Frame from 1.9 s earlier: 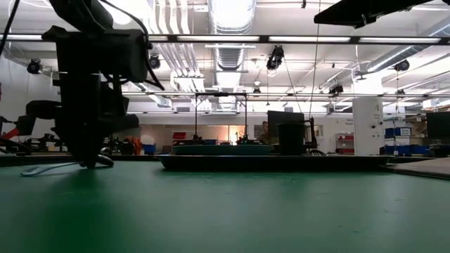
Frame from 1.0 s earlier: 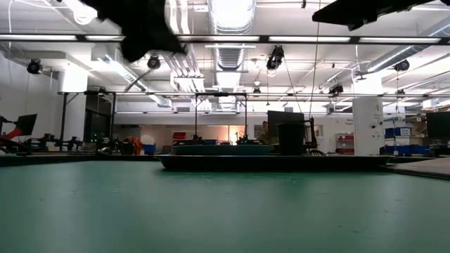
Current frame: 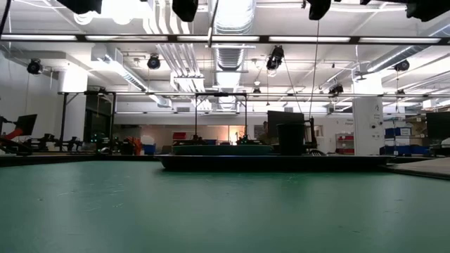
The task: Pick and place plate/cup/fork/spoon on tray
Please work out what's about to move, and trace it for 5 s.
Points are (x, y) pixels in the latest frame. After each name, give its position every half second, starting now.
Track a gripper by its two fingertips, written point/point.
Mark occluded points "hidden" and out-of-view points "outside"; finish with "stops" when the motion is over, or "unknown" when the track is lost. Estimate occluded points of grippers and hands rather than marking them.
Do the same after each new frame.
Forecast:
metal spoon: (214, 10) (243, 11) (247, 14) (251, 17) (251, 17) (250, 18) (250, 17) (255, 17) (263, 18) (262, 19) (264, 24)
robot's left gripper: outside outside outside outside outside outside outside outside (239, 12)/(240, 8) (248, 31)/(253, 17) (265, 31)/(267, 25)

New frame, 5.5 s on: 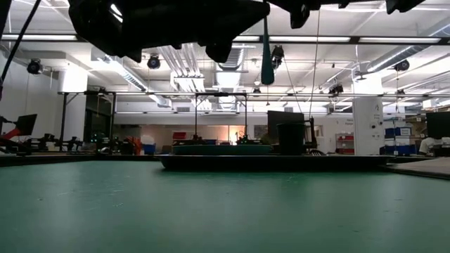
metal spoon: (266, 31) (270, 172) (366, 191) (366, 191) (366, 191) (366, 191) (366, 193) (358, 184) (356, 181) (354, 180) (350, 179)
robot's left gripper: (266, 11)/(266, 11) (264, 13)/(264, 13) (225, 70)/(225, 70) (243, 51)/(243, 51) (289, 109)/(288, 107) (288, 159)/(277, 163) (289, 180)/(284, 183) (295, 167)/(295, 167) (298, 170)/(298, 171) (296, 177)/(296, 177) (294, 148)/(294, 148)
robot's right gripper: outside outside (299, 50)/(299, 50) (385, 60)/(385, 60) (387, 38)/(387, 38) (379, 41)/(379, 41) (380, 43)/(380, 43) (380, 43)/(380, 43) (380, 43)/(380, 43) (377, 44)/(377, 44) (379, 8)/(379, 8)

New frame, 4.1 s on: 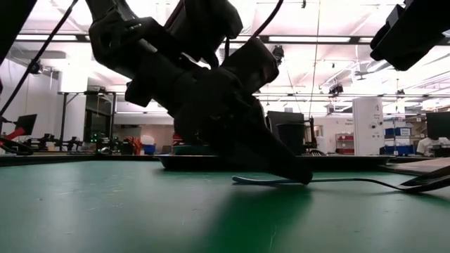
metal spoon: (356, 181) (353, 180) (349, 179) (349, 179) (348, 178) (342, 169) (312, 116) (252, 37) (245, 20) hidden hidden
robot's left gripper: (300, 170)/(300, 171) (296, 176)/(296, 176) (292, 140)/(292, 140) (328, 136)/(329, 136) (333, 165)/(338, 167) (323, 181)/(323, 181) (304, 115)/(304, 115) (238, 32)/(238, 32) (242, 1)/(242, 1) outside outside
robot's right gripper: (380, 43)/(379, 43) (377, 44)/(377, 44) (385, 1)/(385, 1) outside (390, 2)/(390, 2) (390, 3)/(390, 4) outside outside (304, 22)/(307, 27) outside outside

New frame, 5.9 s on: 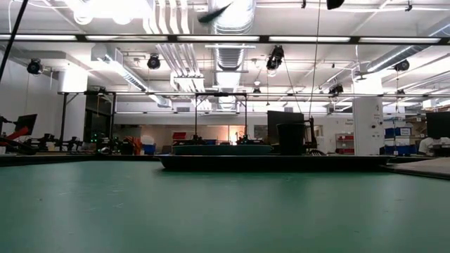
metal spoon: (236, 1) (319, 46) (304, 42) (290, 27) (282, 18) (272, 14) (266, 11) (260, 8) (258, 10) (271, 29) (284, 48)
robot's left gripper: outside outside (274, 42)/(276, 29) (291, 61)/(295, 49) (289, 59)/(290, 59) (281, 50)/(281, 50) (258, 31)/(258, 31) (258, 30)/(258, 30) (261, 25)/(261, 25) (262, 24)/(264, 23) (248, 21)/(257, 16)
robot's right gripper: outside (305, 15)/(305, 15) (285, 5)/(285, 5) outside outside outside outside outside outside outside (267, 27)/(267, 27)

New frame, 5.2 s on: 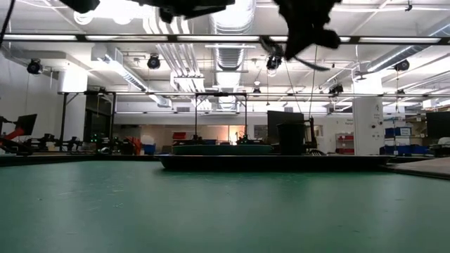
metal spoon: (290, 56) (301, 112) (299, 140) (297, 153) stops
robot's left gripper: (227, 6)/(234, 2) outside outside outside outside outside outside outside outside stops
robot's right gripper: (282, 58)/(283, 58) (298, 113)/(298, 113) (294, 141)/(295, 141) (296, 159)/(297, 159) (292, 161)/(296, 163) (290, 145)/(298, 149) (285, 118)/(290, 121) (310, 125)/(310, 125) (287, 86)/(287, 86) (283, 83)/(283, 83) (286, 71)/(286, 71)

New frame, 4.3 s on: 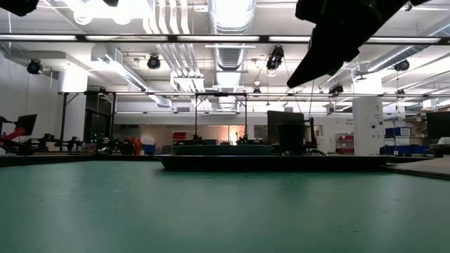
robot's left gripper: outside outside outside outside outside (96, 6)/(96, 6) (96, 32)/(96, 32) (100, 40)/(100, 40) (102, 47)/(102, 47) (103, 56)/(103, 56) (103, 66)/(103, 66)
robot's right gripper: (286, 81)/(286, 81) (283, 82)/(283, 82) (299, 52)/(299, 52) (316, 28)/(316, 28) (339, 25)/(339, 25) (357, 26)/(357, 26) (369, 35)/(369, 35) (360, 59)/(360, 59) stops

